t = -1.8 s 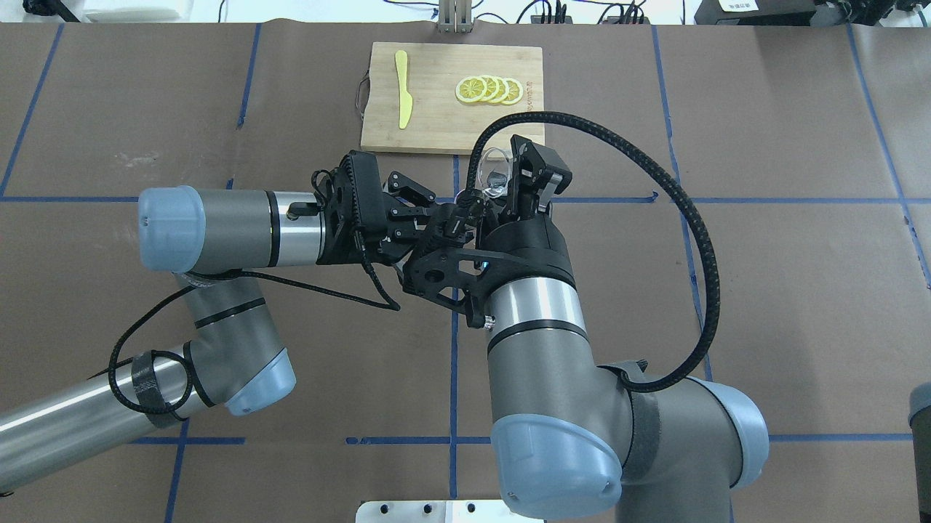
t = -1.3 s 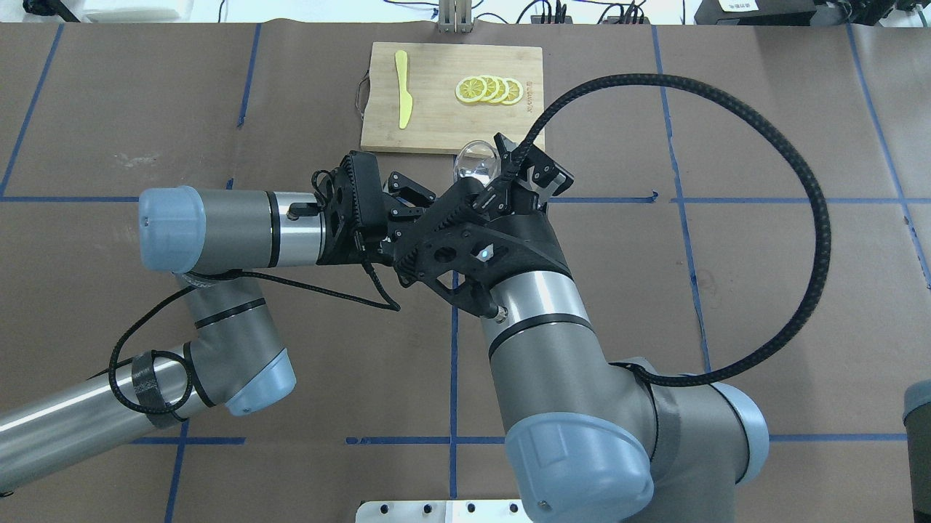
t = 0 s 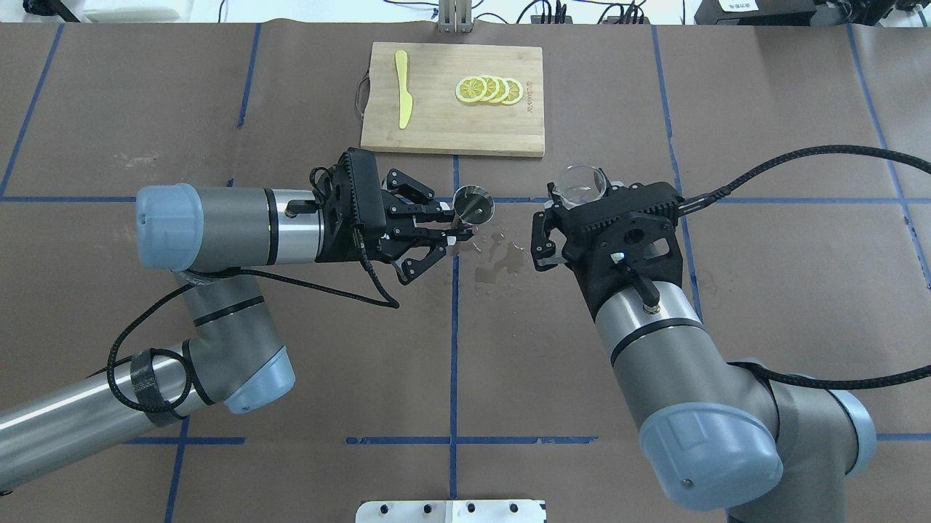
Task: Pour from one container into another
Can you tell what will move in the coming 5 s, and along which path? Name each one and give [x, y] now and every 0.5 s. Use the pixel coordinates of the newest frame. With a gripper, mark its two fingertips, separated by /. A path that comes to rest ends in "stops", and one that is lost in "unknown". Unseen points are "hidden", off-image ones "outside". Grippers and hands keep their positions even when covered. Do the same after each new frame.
clear glass cup: [577, 192] [639, 228] [679, 256] [696, 272] [700, 279] [704, 282] [712, 284] stops
robot's right gripper: [555, 184]/[596, 172] [618, 218]/[656, 210] [661, 245]/[693, 241] [676, 261]/[707, 258] [683, 266]/[712, 264] [685, 267]/[715, 265] [698, 269]/[727, 267] [696, 271]/[725, 269] [697, 274]/[726, 272] [696, 275]/[728, 273] [687, 279]/[741, 276]

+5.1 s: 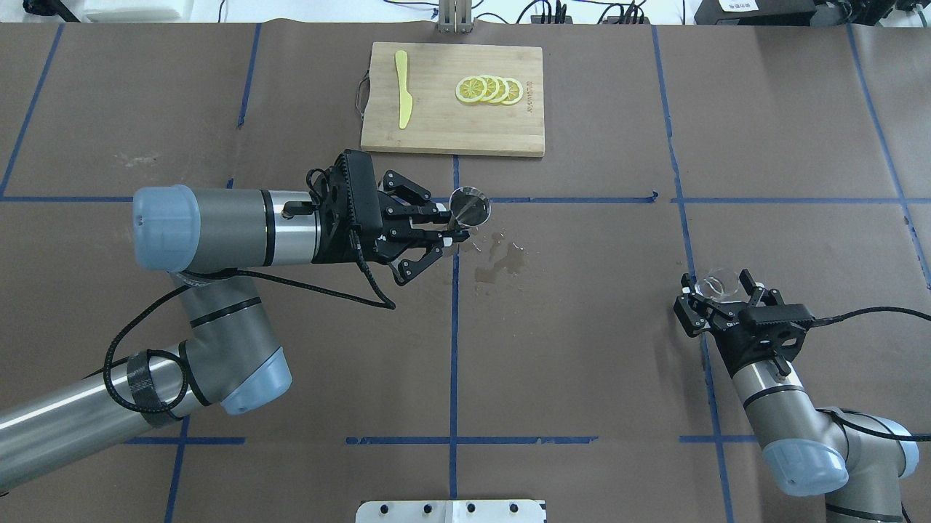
steel double-cone jigger: [470, 216] [470, 216] [470, 215] [470, 215] [468, 212] [460, 201] [430, 182] [347, 154] [251, 127] [166, 107] [143, 118]
robot's left gripper: [467, 221]/[470, 236] [467, 221]/[470, 236] [467, 221]/[470, 235] [467, 220]/[470, 235] [466, 217]/[469, 231] [464, 212]/[467, 226] [440, 184]/[444, 199] [357, 157]/[363, 172] [267, 119]/[276, 130] [177, 102]/[189, 109] [155, 117]/[169, 121]
robot's right gripper: [686, 277]/[740, 274] [684, 255]/[742, 249] [720, 200]/[780, 189] [805, 177]/[866, 160] [910, 193]/outside outside outside stops

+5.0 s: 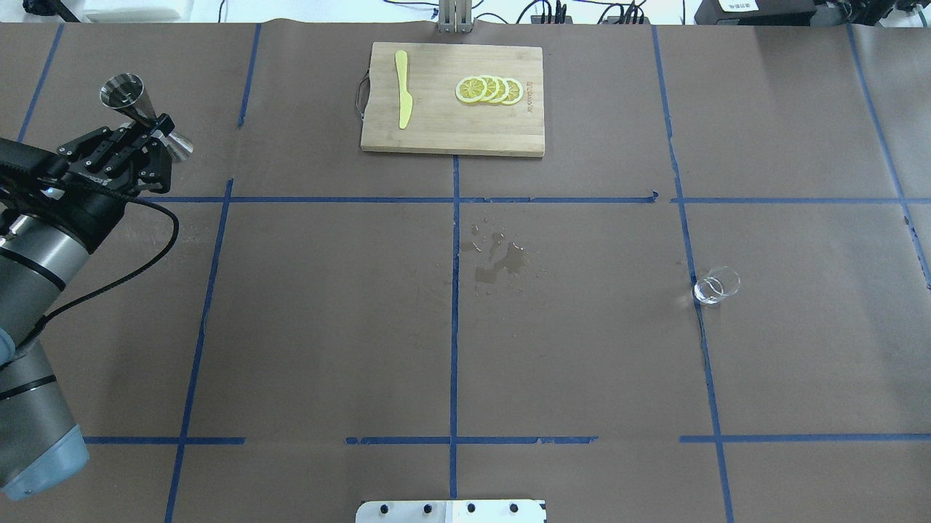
steel double-cone jigger: [144, 116] [133, 142] [121, 169] [123, 200] [139, 231] [152, 252] [155, 264] [157, 275] [165, 287] stops
robot's left gripper: [156, 115]/[170, 119] [141, 146]/[154, 148] [129, 171]/[142, 170] [129, 198]/[142, 198] [149, 231]/[162, 232] [163, 257]/[176, 257] [164, 267]/[176, 268] [164, 274]/[177, 275] [174, 287]/[186, 288] stops

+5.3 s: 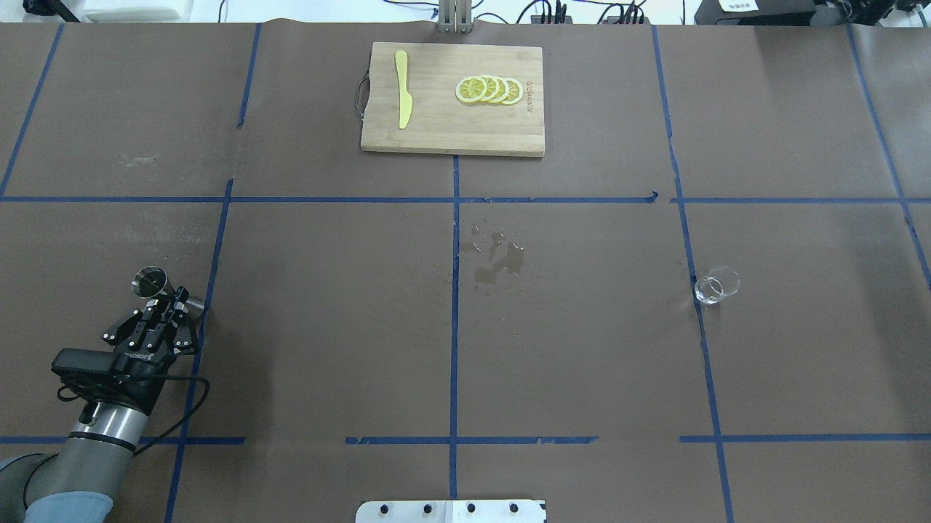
robot's left gripper: [172, 290]/[185, 291] [172, 291]/[185, 292] [173, 292]/[185, 293] [171, 292]/[187, 294] [161, 293]/[193, 296] [154, 294]/[198, 298] [144, 291]/[198, 295] [112, 277]/[169, 282] [98, 257]/[158, 267] [162, 245]/[226, 259] [301, 229]/[368, 251]

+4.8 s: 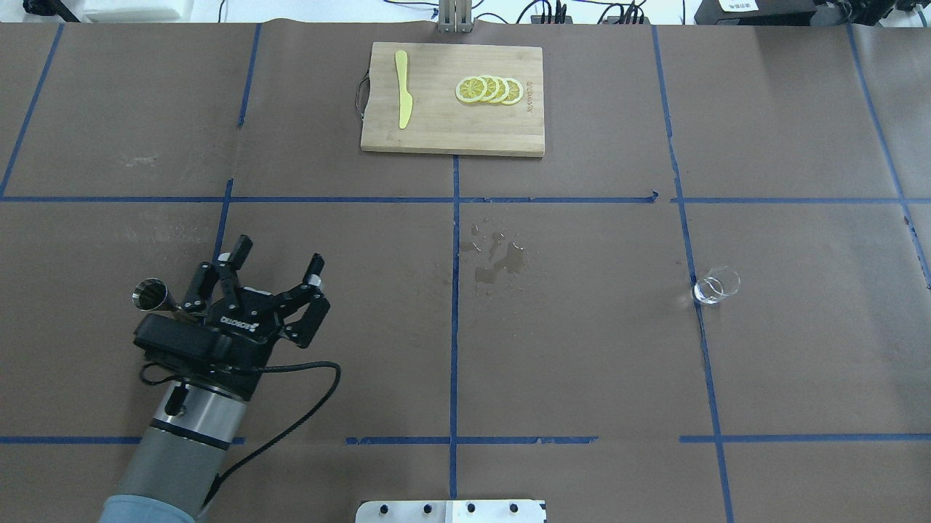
robot's left gripper: [252, 238]/[318, 256] [350, 172]/[416, 204] [330, 35]/[386, 82] outside outside outside outside outside outside outside outside

